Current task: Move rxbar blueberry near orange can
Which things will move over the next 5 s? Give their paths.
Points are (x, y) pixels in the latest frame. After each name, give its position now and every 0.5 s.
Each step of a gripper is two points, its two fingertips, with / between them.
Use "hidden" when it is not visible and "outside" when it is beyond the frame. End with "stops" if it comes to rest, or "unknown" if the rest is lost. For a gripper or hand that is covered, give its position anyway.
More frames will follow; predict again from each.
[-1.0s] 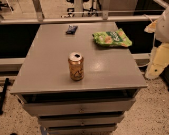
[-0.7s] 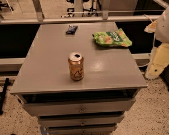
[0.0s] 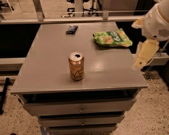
robot gripper with yellow fingers: (135, 69)/(132, 26) (111, 54)/(113, 18) (103, 50)/(108, 14) (98, 46)/(105, 14) (88, 37)/(96, 15) (78, 32)/(88, 17) (70, 33)/(82, 20) (66, 35)/(78, 22) (65, 38)/(76, 25) (66, 36)/(75, 27) (70, 33)/(74, 27)

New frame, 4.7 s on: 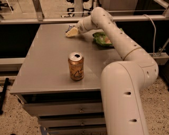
dark blue rxbar snack bar: (71, 29) (71, 29) (71, 28) (72, 29) (72, 33) (76, 42) (80, 51) (85, 54) (87, 57) (88, 61) (90, 62)
robot gripper with yellow fingers: (67, 35)/(74, 27) (71, 31)/(73, 27) (72, 28)/(73, 26) (73, 28)/(73, 26) (72, 30)/(73, 28) (78, 39)/(78, 37) (83, 49)/(83, 46) (86, 55)/(86, 52) (87, 61)/(87, 58) (89, 65)/(89, 62) (92, 67)/(92, 64)

